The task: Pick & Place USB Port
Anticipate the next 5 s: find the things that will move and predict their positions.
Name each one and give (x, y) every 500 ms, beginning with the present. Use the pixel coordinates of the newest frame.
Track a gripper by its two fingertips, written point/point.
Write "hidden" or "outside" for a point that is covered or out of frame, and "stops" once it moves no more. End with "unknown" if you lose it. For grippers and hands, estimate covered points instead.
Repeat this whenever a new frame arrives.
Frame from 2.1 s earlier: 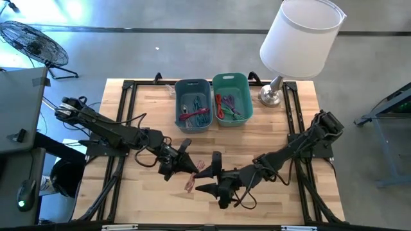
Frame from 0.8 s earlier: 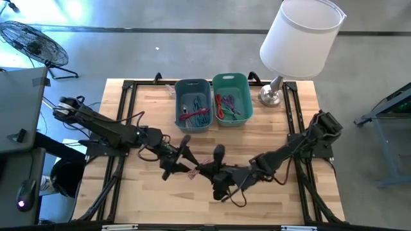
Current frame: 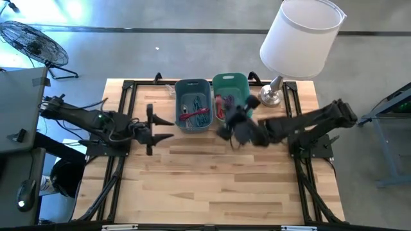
pink coiled USB cable: (224, 103) (224, 92) (227, 102) stops
robot's left gripper: (175, 125)/(174, 134) (168, 122)/(167, 131) (167, 121)/(166, 130) (163, 122)/(163, 124) (142, 108)/(142, 108) (138, 108)/(138, 108) (142, 117)/(142, 117) (151, 121)/(151, 121) (156, 128)/(156, 128) (160, 135)/(160, 135) (161, 137)/(161, 137)
robot's right gripper: (224, 104)/(224, 104) (227, 92)/(227, 92) (224, 94)/(229, 89) (230, 108)/(230, 107) (253, 114)/(253, 113) (265, 125)/(265, 125) (265, 137)/(265, 137) (261, 147)/(261, 147) (258, 151)/(258, 151) (256, 154)/(256, 154) (254, 151)/(254, 151)

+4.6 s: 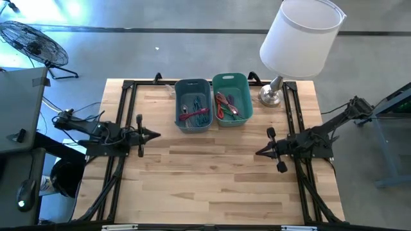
robot's left gripper: (160, 135)/(160, 135) (161, 137)/(161, 137) (161, 138)/(161, 138) (161, 138)/(161, 138) (160, 139)/(160, 139) (160, 140)/(160, 140) (160, 140)/(160, 140) (160, 140)/(160, 140) (160, 141)/(160, 141) (160, 142)/(160, 142) (160, 147)/(160, 147)
robot's right gripper: (256, 154)/(256, 154) (253, 149)/(253, 149) (251, 143)/(251, 143) (251, 143)/(251, 143) (251, 143)/(251, 143) (252, 143)/(252, 143) (257, 138)/(257, 138) (262, 135)/(262, 135) stops

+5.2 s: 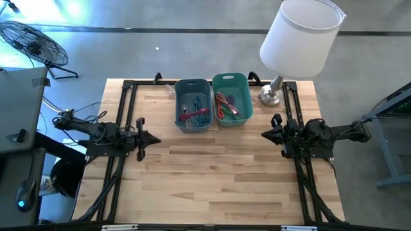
robot's left gripper: (161, 143)/(161, 143) (161, 146)/(161, 146) (161, 145)/(161, 146) (161, 145)/(161, 145) (161, 145)/(161, 145) (161, 145)/(161, 145) (163, 135)/(163, 135) stops

